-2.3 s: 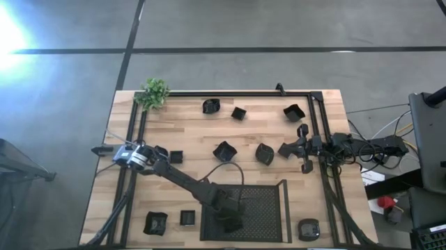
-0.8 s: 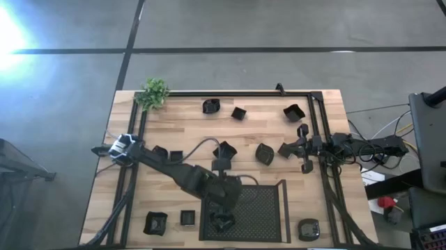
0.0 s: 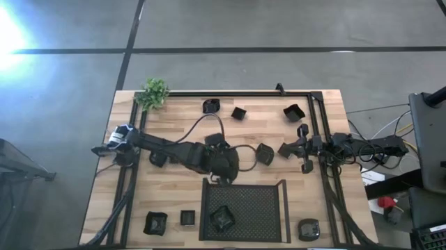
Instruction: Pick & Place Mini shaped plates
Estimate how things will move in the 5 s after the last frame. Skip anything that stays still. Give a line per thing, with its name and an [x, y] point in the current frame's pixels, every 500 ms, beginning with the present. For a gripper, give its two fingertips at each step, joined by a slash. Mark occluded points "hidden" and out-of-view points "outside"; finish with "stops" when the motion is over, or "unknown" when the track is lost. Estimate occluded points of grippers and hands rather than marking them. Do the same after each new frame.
robot's left gripper: [228, 155]/[229, 157] [210, 139]/[211, 142] [203, 140]/[204, 142] [205, 145]/[206, 148] [205, 151]/[206, 153] [208, 152]/[209, 154] stops
robot's right gripper: [283, 147]/[283, 147] [283, 147]/[283, 147] [285, 141]/[285, 141] [288, 132]/[288, 132] [280, 135]/[280, 135] [276, 132]/[276, 132] [274, 133]/[274, 132] [267, 135]/[270, 131] [267, 138]/[269, 134] [268, 143]/[270, 140] [267, 147]/[270, 145]

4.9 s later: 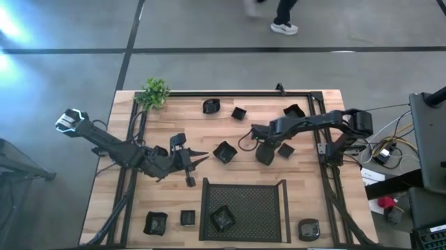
black rounded mini plate: [265, 154] [265, 154] [263, 155] [260, 157] [257, 167] [254, 176] [252, 182] [251, 188] [247, 196] stops
robot's right gripper: [268, 147]/[270, 144] [267, 149]/[269, 147] [267, 149]/[267, 149] [262, 148]/[262, 148] [256, 154]/[256, 154] [256, 168]/[256, 168] [254, 173]/[254, 173] [252, 179]/[252, 179] [248, 187]/[248, 187] stops

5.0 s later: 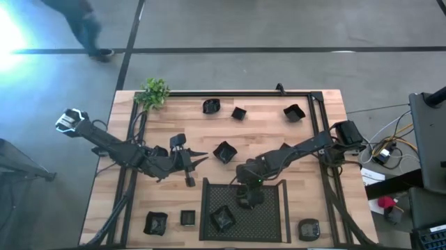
robot's right gripper: [246, 189]/[246, 189] [246, 189]/[246, 189] [246, 190]/[246, 188] [247, 190]/[246, 187] [245, 179]/[245, 177] [264, 145]/[265, 144] [281, 136]/[283, 135] [292, 140]/[293, 139] [290, 143]/[294, 141] [288, 147]/[291, 145] [287, 146]/[289, 144]

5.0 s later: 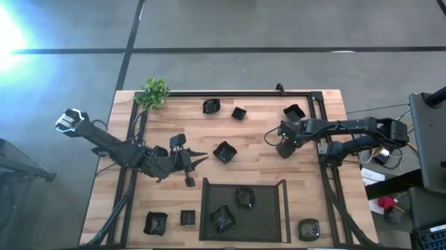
small black square dish: [285, 150] [284, 150] [274, 143] [263, 148] [262, 186] [264, 213] [265, 219] stops
robot's right gripper: [287, 146]/[289, 144] [287, 145]/[287, 145] [277, 137]/[277, 137] [265, 144]/[265, 144] [259, 178]/[259, 178] [258, 207]/[258, 207] [262, 213]/[262, 213] [264, 215]/[264, 215] [264, 217]/[264, 214] [263, 217]/[263, 213] [256, 199]/[256, 195]

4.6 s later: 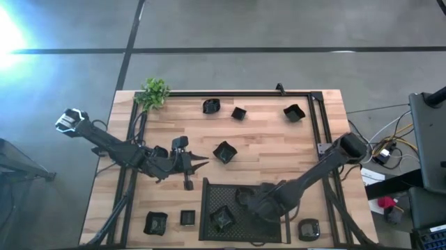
robot's left gripper: [208, 159]/[209, 162] [208, 159]/[209, 162] [208, 159]/[209, 162] [209, 158]/[210, 161] [217, 154]/[218, 157] [219, 148]/[220, 150] [217, 145]/[219, 149] [217, 145]/[219, 149] [219, 147]/[220, 152] [215, 140]/[217, 144] [214, 140]/[217, 143]
robot's right gripper: [262, 215]/[262, 211] [255, 192]/[255, 189] [262, 179]/[262, 175] [264, 177]/[264, 173] stops

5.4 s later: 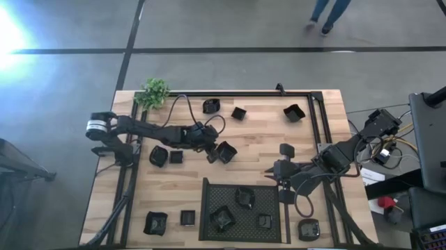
black wavy square mini plate: [225, 152] [225, 152] [225, 152] [225, 152] [225, 152] [224, 151] [224, 153] [225, 152] [225, 157] [222, 173] [220, 190]
robot's left gripper: [215, 141]/[217, 144] [215, 143]/[218, 146] [216, 142]/[218, 146] [218, 142]/[220, 145] [217, 144]/[219, 147] [217, 147]/[219, 150] [218, 149]/[218, 149] [220, 146]/[220, 146] [220, 152]/[220, 152] [217, 171]/[217, 171] [214, 185]/[214, 185]

